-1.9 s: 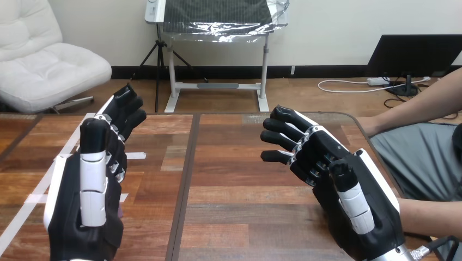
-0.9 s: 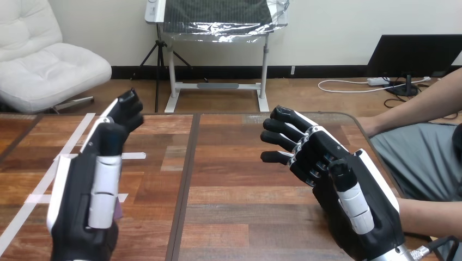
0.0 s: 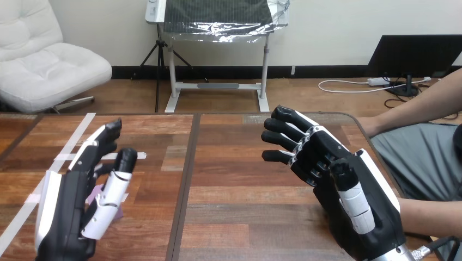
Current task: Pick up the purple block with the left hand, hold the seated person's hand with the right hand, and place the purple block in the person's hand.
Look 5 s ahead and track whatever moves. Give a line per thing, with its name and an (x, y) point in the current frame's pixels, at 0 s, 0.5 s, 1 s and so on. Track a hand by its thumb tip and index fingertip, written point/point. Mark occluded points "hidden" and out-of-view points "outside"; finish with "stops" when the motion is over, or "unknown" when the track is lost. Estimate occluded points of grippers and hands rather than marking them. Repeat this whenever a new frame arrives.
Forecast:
left robot hand: (128, 151)/(118, 121) (135, 162)/(116, 129) (135, 176)/(108, 141) (131, 190)/(100, 154) (125, 194)/(94, 155) (120, 189)/(87, 148) (116, 188)/(81, 146) (118, 191)/(83, 148) (122, 196)/(90, 150) (125, 201)/(96, 154) (126, 204)/(100, 157)

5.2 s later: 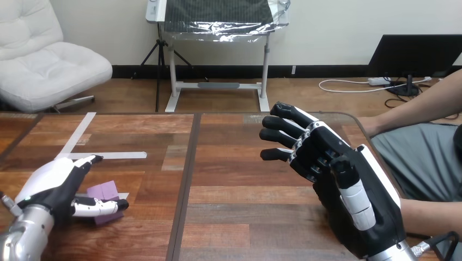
purple block: (105, 203) (105, 203) (105, 203) (105, 202) (104, 202) (102, 201) (98, 199) (97, 198) (99, 200) (103, 191) (108, 177)
left robot hand: (127, 204)/(101, 158) (128, 209)/(105, 163) (129, 213)/(111, 168) (129, 214)/(113, 173) (123, 215)/(110, 176) (119, 214)/(108, 178) (117, 213)/(107, 180) (116, 212)/(107, 182) (120, 211)/(109, 184) (126, 200)/(113, 174) (133, 186)/(118, 159)
right robot hand: (341, 160)/(274, 107) (343, 159)/(276, 106) (346, 158)/(278, 105) (346, 159)/(278, 106) (346, 158)/(278, 106) (346, 158)/(278, 106) (346, 158)/(279, 106) (346, 159)/(279, 106) (345, 159)/(279, 106) (341, 157)/(281, 104) (335, 154)/(283, 101)

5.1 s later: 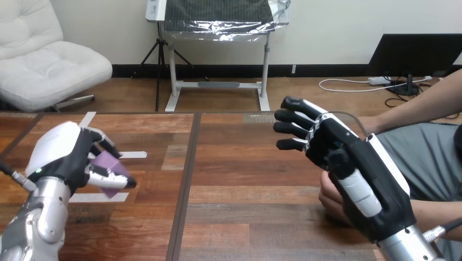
purple block: (109, 174) (118, 164) (123, 152) (129, 140) stops
left robot hand: (134, 183)/(119, 156) (146, 172)/(129, 145) (154, 161)/(135, 130) (162, 149)/(142, 116) (163, 148)/(140, 116) stops
right robot hand: (334, 154)/(284, 101) (326, 152)/(288, 108) (327, 151)/(301, 101) (328, 150)/(315, 93) (335, 170)/(329, 112) (345, 186)/(344, 128) (357, 192)/(359, 136) (369, 200)/(373, 144) (380, 215)/(381, 157) (391, 230)/(390, 169) (396, 240)/(388, 177)

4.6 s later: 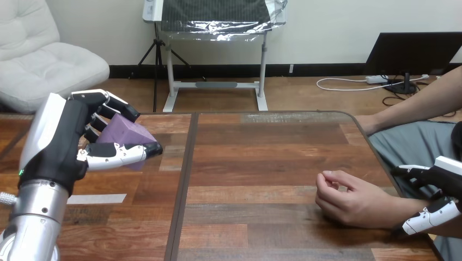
right robot hand: (393, 234)/(391, 172) (397, 242)/(388, 178) (400, 248)/(385, 184) (399, 250)/(383, 186) (396, 252)/(379, 188) (396, 255)/(380, 190) (396, 253)/(382, 191) (397, 253)/(384, 192) (397, 251)/(387, 192) (398, 250)/(389, 192) (398, 249)/(391, 192)

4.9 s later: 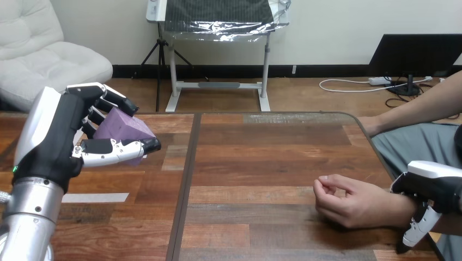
purple block: (125, 135) (126, 137) (129, 140) (134, 141) (142, 140) (153, 138) (165, 137) (178, 135) (197, 133) (221, 133) (240, 132)
left robot hand: (160, 144)/(136, 112) (160, 146)/(137, 114) (162, 147)/(138, 116) (165, 146)/(142, 117) (170, 142)/(147, 117) (180, 140)/(158, 116) (190, 138)/(169, 116) (203, 136)/(182, 114) (222, 134)/(202, 112) (245, 136)/(227, 113) (264, 135)/(246, 112)
right robot hand: (398, 250)/(391, 193) (396, 244)/(391, 191) (393, 237)/(390, 187) (388, 227)/(387, 179) (383, 217)/(383, 171) (374, 209)/(375, 164) (359, 200)/(360, 156) (344, 193)/(345, 150) (331, 188)/(332, 146) (323, 182)/(323, 142) (321, 178)/(321, 137)
person's hand: (320, 178)/(316, 181) (319, 180)/(315, 183) (317, 180)/(314, 184) (314, 171)/(309, 177) (310, 162)/(300, 174) (302, 151)/(281, 180) (289, 140)/(263, 180) (275, 130)/(245, 179) (263, 122)/(230, 175) (256, 112)/(221, 168) (251, 112)/(223, 155)

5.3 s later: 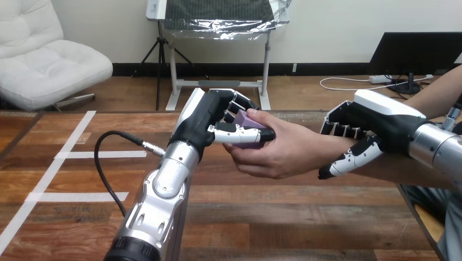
purple block: (250, 130) (251, 134) (253, 138) (255, 138) (256, 136) (256, 130) (261, 131) (260, 133) (260, 135) stops
left robot hand: (274, 134)/(256, 110) (276, 138)/(259, 115) (279, 143)/(263, 120) (281, 144)/(266, 119) (282, 144)/(270, 116) (286, 133)/(274, 109) (287, 118)/(271, 103) (280, 114)/(267, 101) (273, 110)/(263, 100) (264, 106)/(258, 98) (257, 105)/(253, 97)
right robot hand: (320, 175)/(321, 134) (320, 177)/(322, 136) (323, 180)/(323, 141) (323, 181)/(324, 142) (322, 182)/(323, 142) (313, 173)/(314, 133) (308, 167)/(308, 130) (308, 169)/(307, 131) (309, 171)/(306, 132) (312, 165)/(308, 124) (315, 154)/(311, 110)
person's hand: (248, 112)/(224, 146) (248, 117)/(226, 148) (250, 122)/(229, 151) (253, 122)/(231, 152) (255, 121)/(232, 151) (258, 111)/(238, 146) (261, 111)/(239, 146) (261, 113)/(238, 147) (261, 116)/(237, 148) (260, 117)/(235, 147) (258, 116)/(232, 145)

